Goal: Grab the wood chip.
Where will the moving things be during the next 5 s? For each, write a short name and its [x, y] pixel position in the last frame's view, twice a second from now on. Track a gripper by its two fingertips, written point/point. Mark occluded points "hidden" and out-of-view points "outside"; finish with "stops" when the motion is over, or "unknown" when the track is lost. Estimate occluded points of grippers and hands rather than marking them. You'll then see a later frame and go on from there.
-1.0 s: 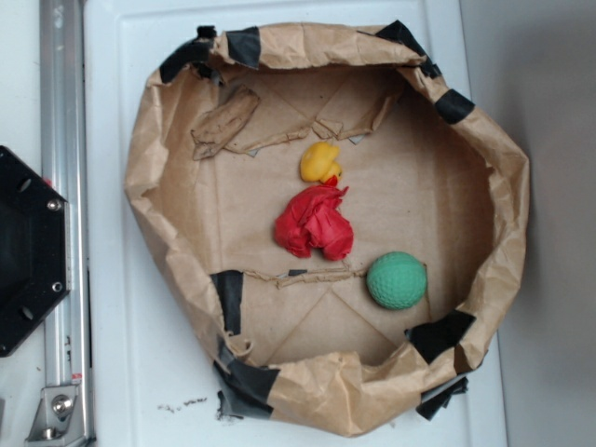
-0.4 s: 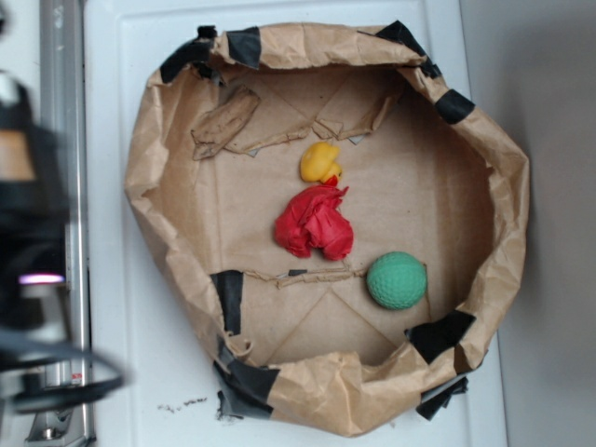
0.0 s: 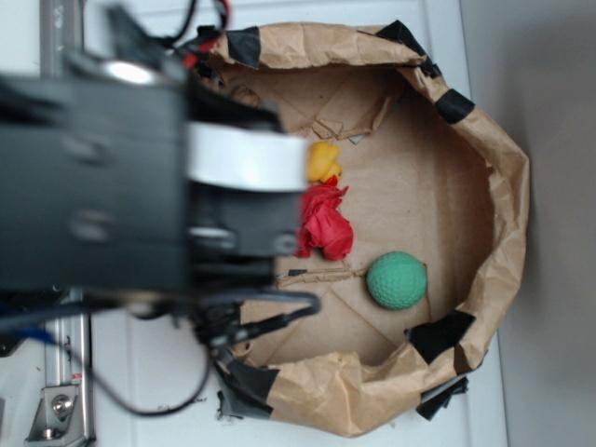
crumpled red paper: [314, 222] [314, 222] [314, 222] [314, 222] [316, 222] [317, 222] [323, 226] stops
brown paper bag with black tape: [326, 226] [328, 227] [329, 228] [331, 229] [339, 225] [346, 223] [341, 225] [338, 225] [337, 225] [330, 225] [328, 226]
black robot gripper: [191, 126]/[207, 270] [199, 116]/[213, 242] [207, 105]/[220, 215] [214, 95]/[226, 187] [225, 86]/[238, 160] [240, 85]/[258, 153] [250, 104]/[274, 172] [252, 115]/[277, 182] [250, 116]/[274, 182] [248, 120]/[271, 182] [245, 126]/[264, 178]

